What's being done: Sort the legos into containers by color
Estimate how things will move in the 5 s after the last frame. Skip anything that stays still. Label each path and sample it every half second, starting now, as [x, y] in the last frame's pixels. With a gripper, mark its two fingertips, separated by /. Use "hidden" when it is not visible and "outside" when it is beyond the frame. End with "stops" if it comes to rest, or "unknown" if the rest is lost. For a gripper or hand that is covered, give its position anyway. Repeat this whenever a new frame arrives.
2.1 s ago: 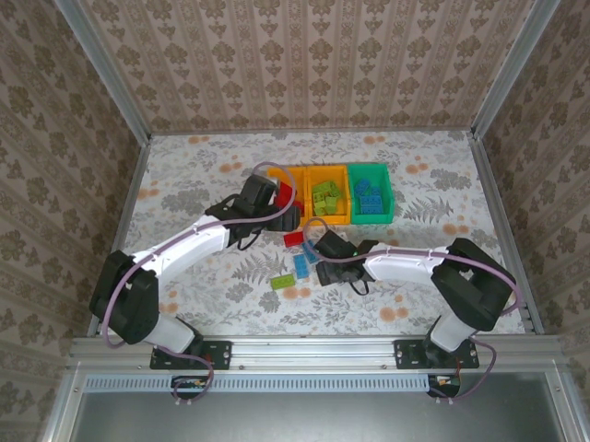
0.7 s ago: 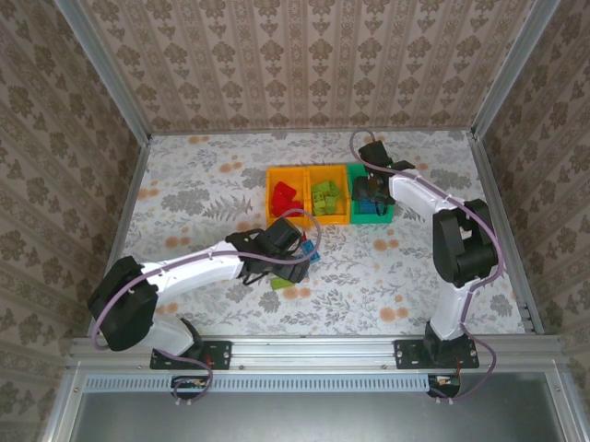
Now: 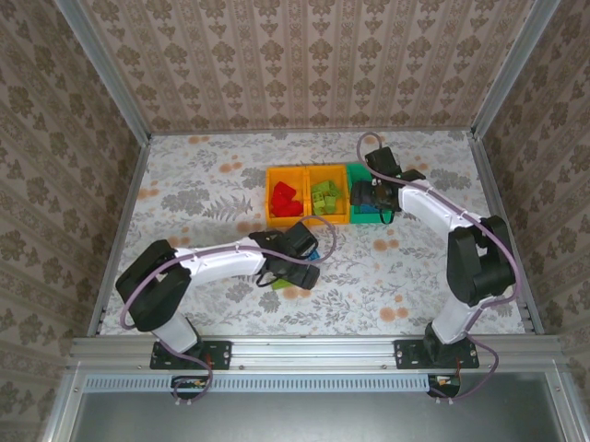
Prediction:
robot's left gripper: [284, 266]/[309, 278] [293, 266]/[313, 274] [298, 269]/[307, 272] [320, 240]/[329, 244] [360, 192]/[368, 195] [363, 179]/[375, 183] [342, 188]/[367, 195] [306, 192]/[334, 201] [277, 213]/[307, 221] [267, 217]/[297, 224] [264, 220]/[294, 226]
robot's right gripper: [358, 198]/[385, 201] [361, 197]/[389, 202] [369, 200]/[398, 205] [379, 207]/[408, 215] [384, 216]/[413, 226] [385, 218]/[413, 228] [377, 219]/[404, 227] [367, 219]/[391, 224] [356, 217]/[378, 219] [357, 213]/[370, 213] [364, 204]/[373, 205]

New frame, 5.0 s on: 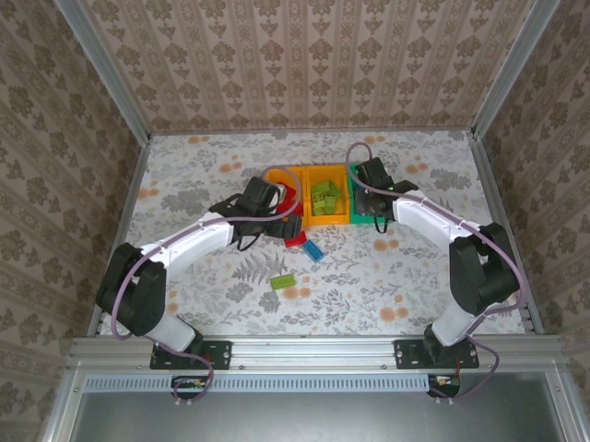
robot's left gripper: [264, 220]/[294, 226] [266, 230]/[296, 235] [263, 231]/[294, 236] [243, 232]/[274, 233] [238, 237]/[269, 237] [238, 237]/[269, 237] [247, 243]/[278, 246] [263, 241]/[293, 246] [274, 239]/[305, 242] [279, 238]/[310, 238] [279, 240]/[310, 240]
robot's right gripper: [364, 204]/[373, 204] [368, 191]/[377, 191] [343, 192]/[371, 191] [316, 241]/[338, 233] [309, 257]/[327, 247] [318, 246]/[327, 241] [354, 187]/[364, 188] [357, 184]/[372, 185] [354, 182]/[380, 185] [356, 189]/[382, 193] [358, 192]/[385, 196]

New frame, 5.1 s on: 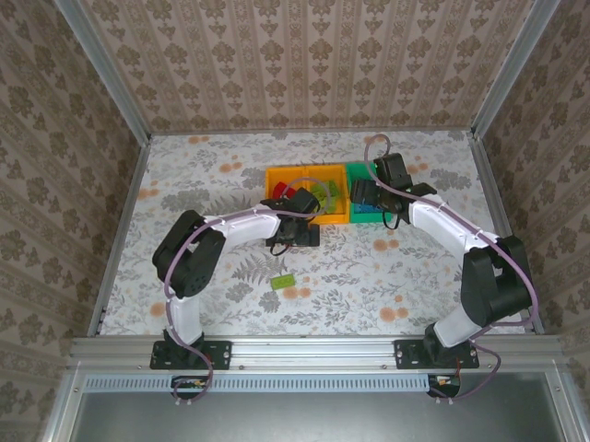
red lego brick: [295, 239] hidden hidden hidden [295, 240] hidden hidden hidden [286, 188] stops
robot's left gripper: [279, 240]/[310, 240] [286, 241]/[316, 245] [284, 240]/[315, 247] [286, 242]/[317, 241] [290, 242]/[318, 236] [293, 242]/[312, 238] [286, 218]/[306, 217] [267, 193]/[287, 190] [269, 187]/[298, 182] [252, 195]/[282, 189] [235, 211]/[266, 205]
robot's right gripper: [358, 192]/[386, 196] [361, 194]/[389, 199] [367, 193]/[396, 198] [369, 194]/[398, 200] [372, 195]/[400, 202] [376, 197]/[404, 205] [359, 216]/[387, 220] [326, 256]/[356, 255] [270, 280]/[302, 271] [270, 289]/[298, 279] [274, 287]/[294, 281]

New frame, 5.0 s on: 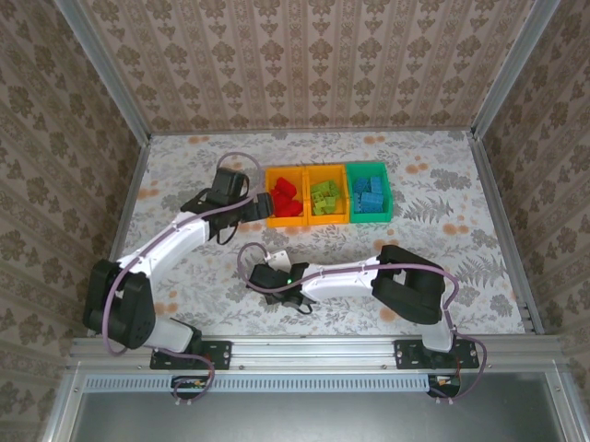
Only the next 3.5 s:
robot's left gripper: [235, 211]/[266, 205] [215, 226]/[247, 219] [201, 240]/[234, 233] [193, 239]/[227, 232] [171, 229]/[205, 228] [171, 219]/[205, 216] [172, 214]/[204, 212] unknown
robot's right gripper: [274, 287]/[294, 280] [291, 242]/[311, 237] [318, 188]/[337, 188] [317, 189]/[349, 187] [399, 210]/[433, 211] [401, 208]/[433, 210] [398, 206]/[429, 208] unknown

